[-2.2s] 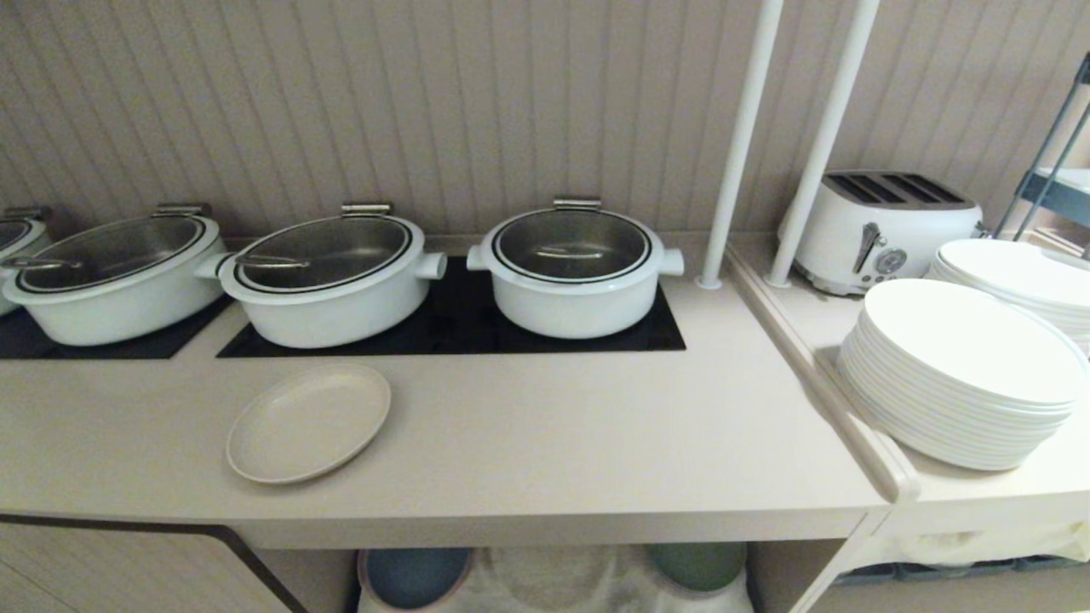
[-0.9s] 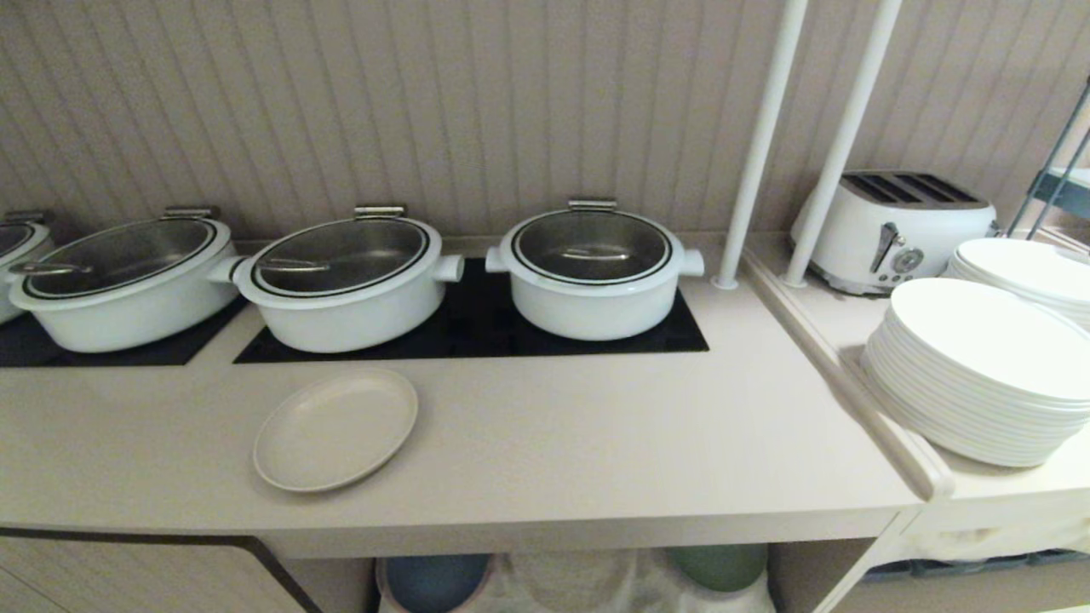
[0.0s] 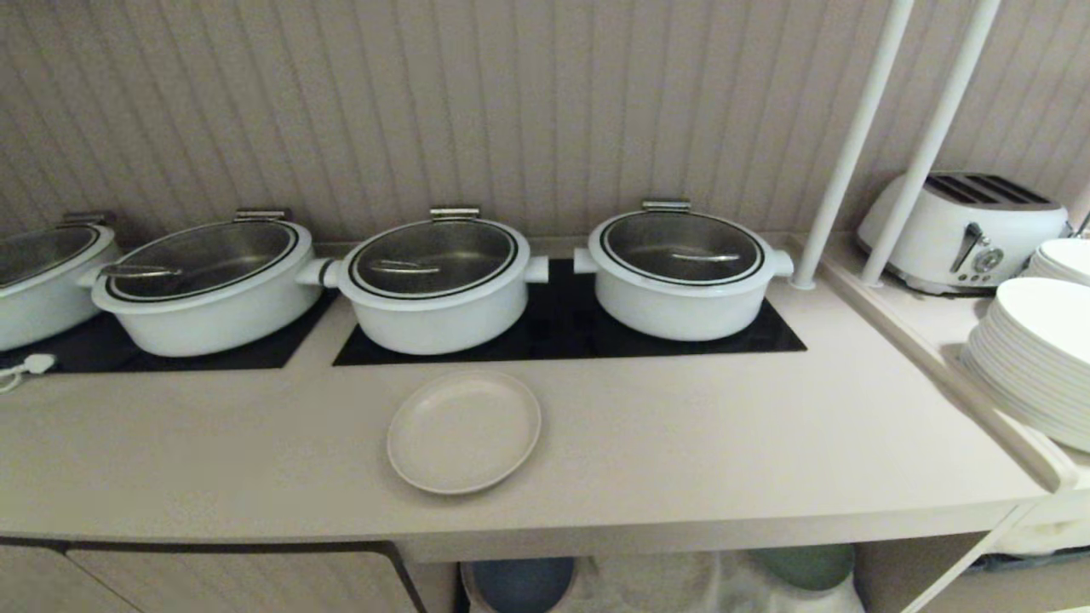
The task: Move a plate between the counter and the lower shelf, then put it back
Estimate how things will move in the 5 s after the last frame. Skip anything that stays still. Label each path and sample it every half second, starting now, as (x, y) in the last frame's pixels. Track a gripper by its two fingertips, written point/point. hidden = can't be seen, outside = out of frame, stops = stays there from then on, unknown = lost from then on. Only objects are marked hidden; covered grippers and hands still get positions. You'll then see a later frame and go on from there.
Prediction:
beige plate: (463, 433) (540, 433) (617, 436) (682, 438) (702, 439) stops
robot's right gripper: outside outside outside outside outside outside outside outside outside (947, 288)/(950, 287) (814, 419)/(816, 418)

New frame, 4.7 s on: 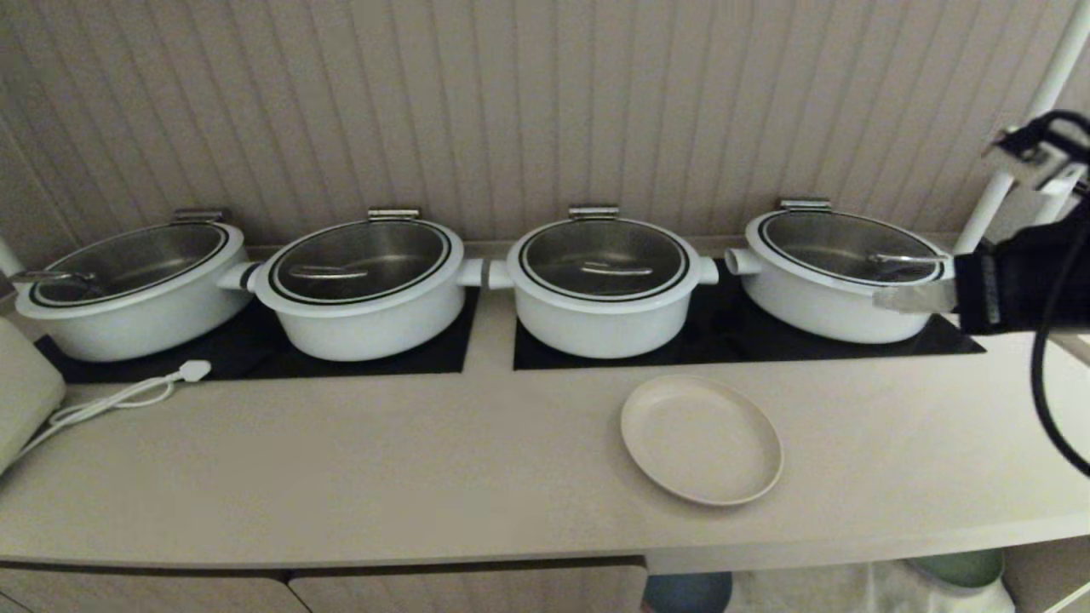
beige plate: (702, 439) (702, 439) (702, 439) (702, 439) (702, 439) (702, 439) (702, 439) (696, 443) (685, 450) (680, 447) (679, 443)
robot's right gripper: (877, 307)/(880, 306) (810, 463)/(813, 462) (796, 483)/(843, 476) (771, 448)/(840, 437) (734, 447)/(814, 451) (729, 454)/(813, 463) (725, 455)/(810, 466) (746, 458)/(783, 464) (760, 461)/(765, 461) (756, 460)/(761, 461) (756, 448)/(761, 449)

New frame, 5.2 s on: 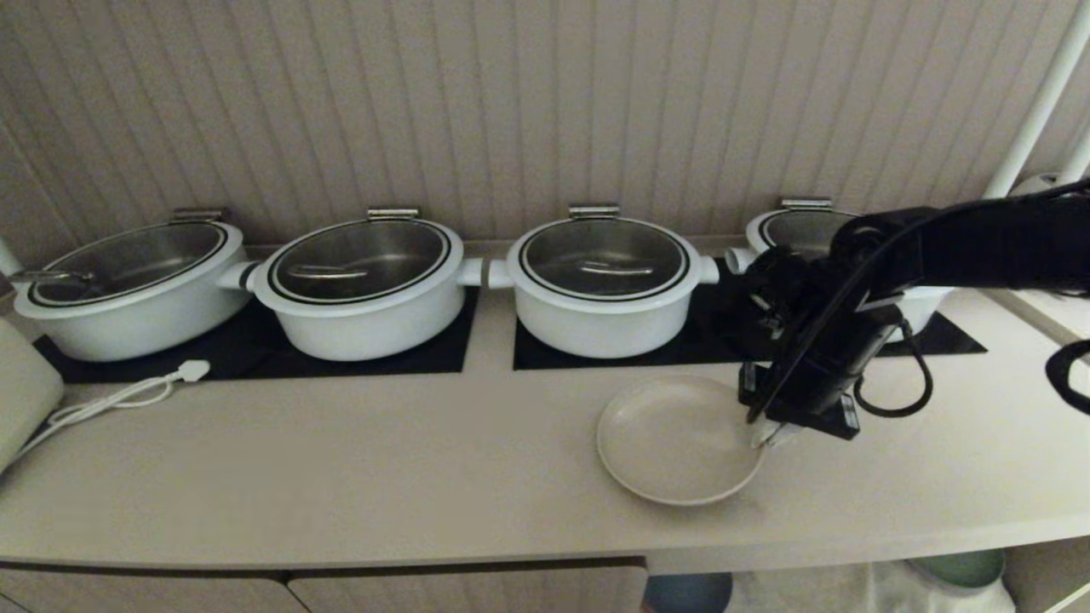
beige plate: (680, 441) (690, 429) (700, 417) (770, 490) (843, 569) (874, 606) hidden hidden hidden (886, 604) (886, 601)
robot's right gripper: (761, 446)/(766, 447) (760, 424)/(765, 426) (794, 436)/(799, 438) (877, 502)/(884, 505) outside outside outside outside outside stops

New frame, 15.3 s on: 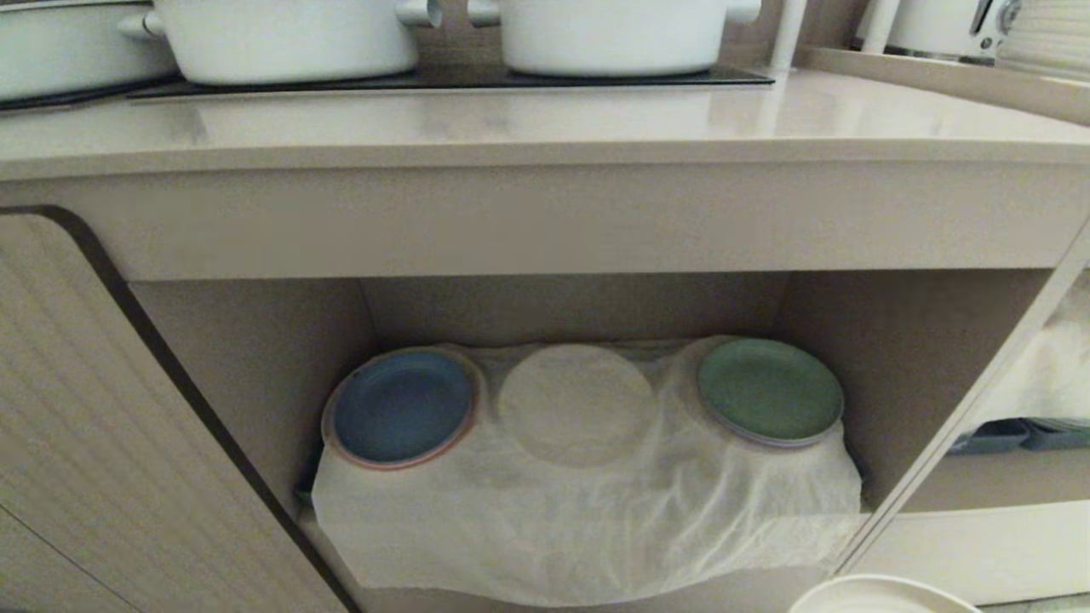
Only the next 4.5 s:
beige plate: (884, 598) (884, 595) (884, 593) (881, 590) (866, 586) (845, 576) (807, 549) (744, 507) (694, 494) (668, 495)
robot's right gripper: outside outside outside outside outside outside (935, 611)/outside (848, 527)/(853, 530) (790, 513)/(795, 516) (751, 509)/(756, 511)

